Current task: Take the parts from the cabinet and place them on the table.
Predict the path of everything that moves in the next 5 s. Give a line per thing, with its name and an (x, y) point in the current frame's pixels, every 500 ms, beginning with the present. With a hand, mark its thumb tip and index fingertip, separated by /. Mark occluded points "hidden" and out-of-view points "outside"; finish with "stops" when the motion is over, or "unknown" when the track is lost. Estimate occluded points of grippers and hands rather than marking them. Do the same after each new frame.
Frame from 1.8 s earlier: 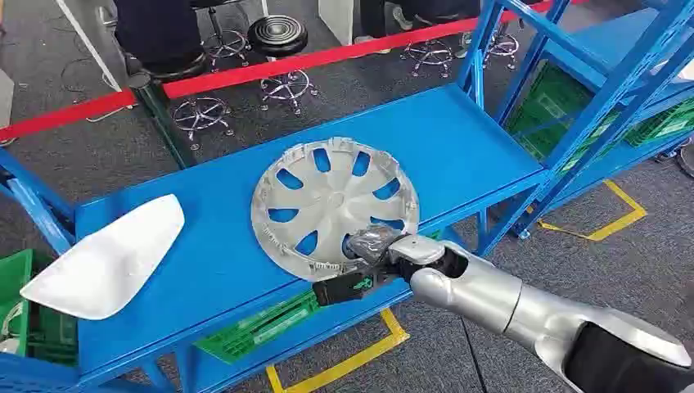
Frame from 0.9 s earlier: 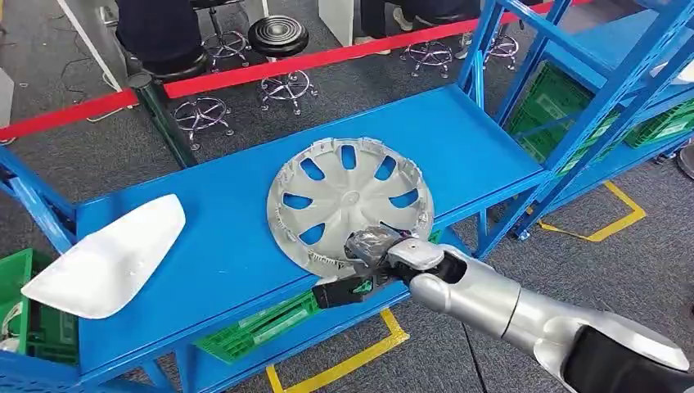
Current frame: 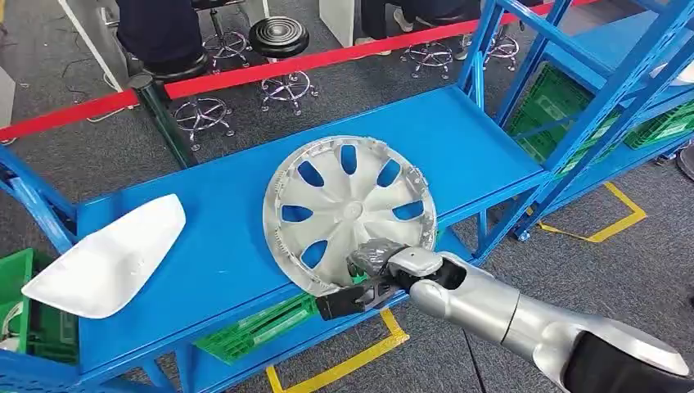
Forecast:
silver wheel hubcap: (349, 216) (349, 217) (353, 212) (359, 205) (366, 180) (402, 124) (491, 96) (575, 131) (601, 161) (613, 186) (621, 192)
right robot hand: (347, 277)/(350, 257) (347, 277)/(350, 257) (348, 276)/(351, 257) (350, 274)/(353, 254) (349, 255)/(354, 235) (359, 220)/(377, 193) (398, 223)/(435, 196) (430, 252)/(448, 228) (448, 264)/(461, 243) (463, 271)/(477, 253) (476, 268)/(491, 251)

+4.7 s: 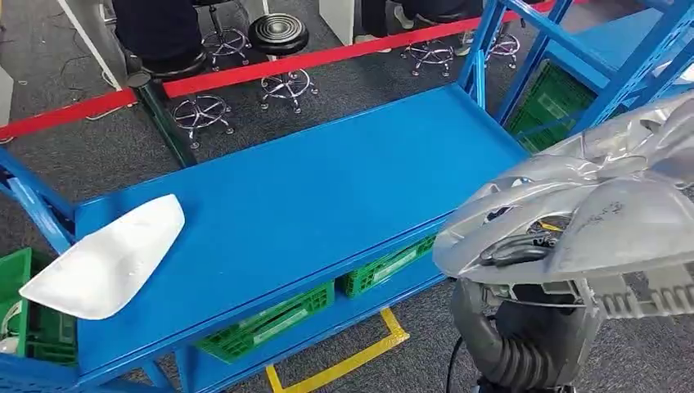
silver wheel hubcap: (618, 195) (622, 189) (626, 183) (630, 179) (632, 179) (634, 179) (635, 179) (628, 171) (626, 170) stops
right robot hand: (468, 274)/(484, 257) (481, 264)/(495, 246) (493, 255)/(507, 235) (502, 248)/(515, 227) (504, 245)/(517, 226) (507, 243)/(520, 225) (510, 243)/(524, 225) (497, 237)/(512, 218) (493, 237)/(508, 218) (489, 237)/(502, 219) (485, 238)/(499, 220)

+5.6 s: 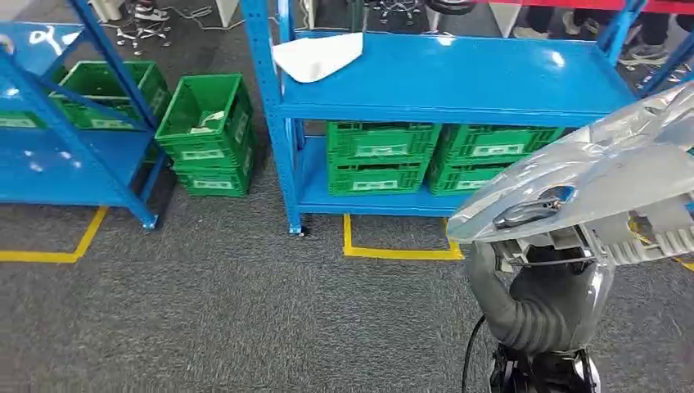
silver wheel hubcap: (620, 166) (609, 168) (588, 154) (566, 149) (568, 157) (578, 166) (564, 158) (557, 143) (550, 132) stops
right robot hand: (480, 240)/(496, 221) (477, 242)/(490, 224) (447, 240)/(460, 220) (434, 240)/(445, 220) (440, 244)/(449, 225) (454, 243)/(464, 224) (439, 243)/(449, 223) (426, 239)/(434, 220) (416, 238)/(424, 217) (415, 244)/(423, 222) (414, 250)/(422, 227)

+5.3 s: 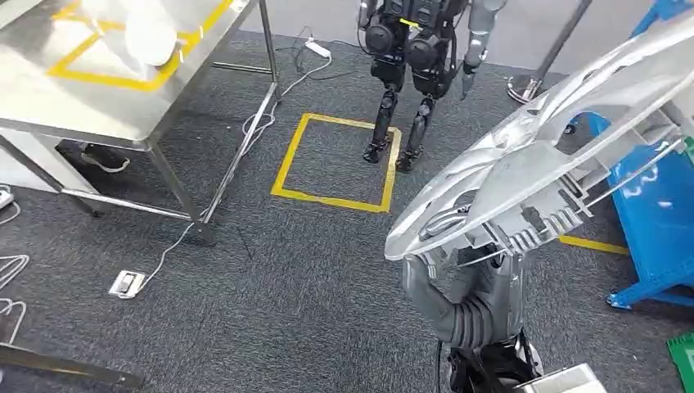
silver wheel hubcap: (549, 132) (544, 131) (540, 130) (536, 128) (550, 138) (538, 132) (553, 136) (553, 129) (563, 135) stops
right robot hand: (413, 254)/(422, 230) (410, 253)/(418, 229) (407, 253)/(415, 229) (403, 252)/(411, 228) (414, 256)/(423, 232) (404, 252)/(412, 228) (416, 255)/(425, 232) (416, 245)/(424, 223) (430, 246)/(439, 224) (439, 247)/(448, 226) (437, 245)/(445, 223)

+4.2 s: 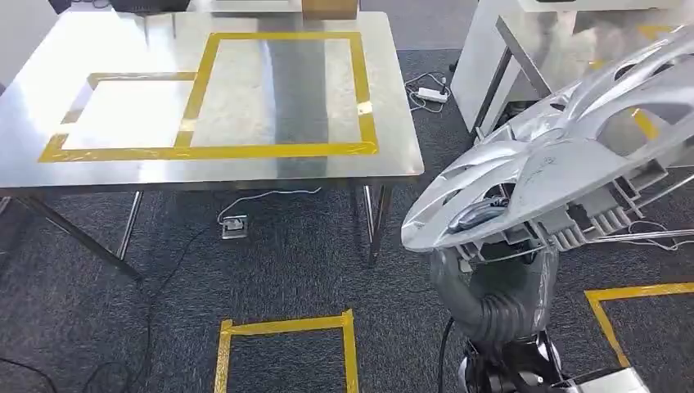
silver wheel hubcap: (569, 141) (566, 139) (562, 137) (560, 136) (560, 136) (562, 137) (560, 137) (555, 135) (560, 139) stops

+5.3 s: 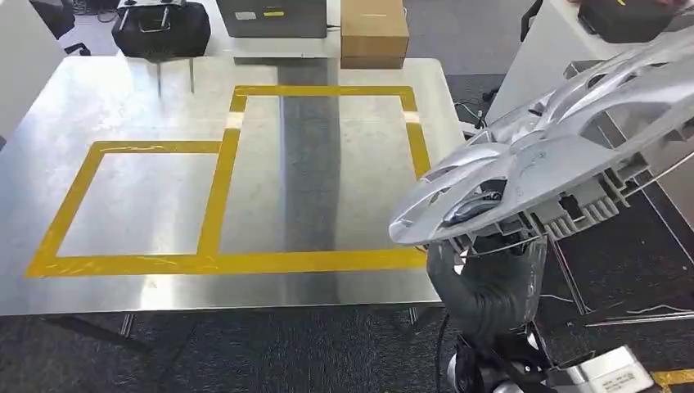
silver wheel hubcap: (561, 139) (491, 120) (273, 105) (288, 132) (327, 159) (335, 165) (347, 168) (329, 168) (342, 149) (347, 127) (347, 105)
right robot hand: (436, 244)/(445, 223) (388, 235)/(395, 211) (265, 221)/(268, 195) (276, 209)/(276, 190) (304, 202)/(302, 182) (300, 198)/(280, 161) (355, 198)/(307, 130) (468, 266)/(376, 152) (501, 283)/(397, 164) (492, 272)/(407, 178) (478, 257)/(418, 194)

